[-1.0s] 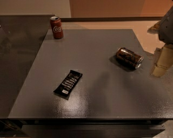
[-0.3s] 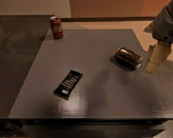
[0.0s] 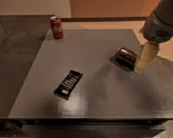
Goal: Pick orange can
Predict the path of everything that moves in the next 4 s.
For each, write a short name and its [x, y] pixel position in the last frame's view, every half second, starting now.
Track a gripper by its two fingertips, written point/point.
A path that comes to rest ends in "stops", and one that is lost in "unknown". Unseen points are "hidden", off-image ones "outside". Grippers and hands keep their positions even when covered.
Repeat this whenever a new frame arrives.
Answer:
orange can: [129, 58] [129, 58] [129, 58] [129, 58] [129, 58] [129, 58] [129, 57] [130, 49] [131, 39]
robot gripper: [138, 71]/[139, 32] [129, 67]/[135, 36] [123, 64]/[132, 41] [121, 65]/[131, 46] [121, 66]/[131, 49] [123, 64]/[130, 51] [124, 63]/[130, 52] [126, 56]/[131, 45] [127, 46]/[132, 35]

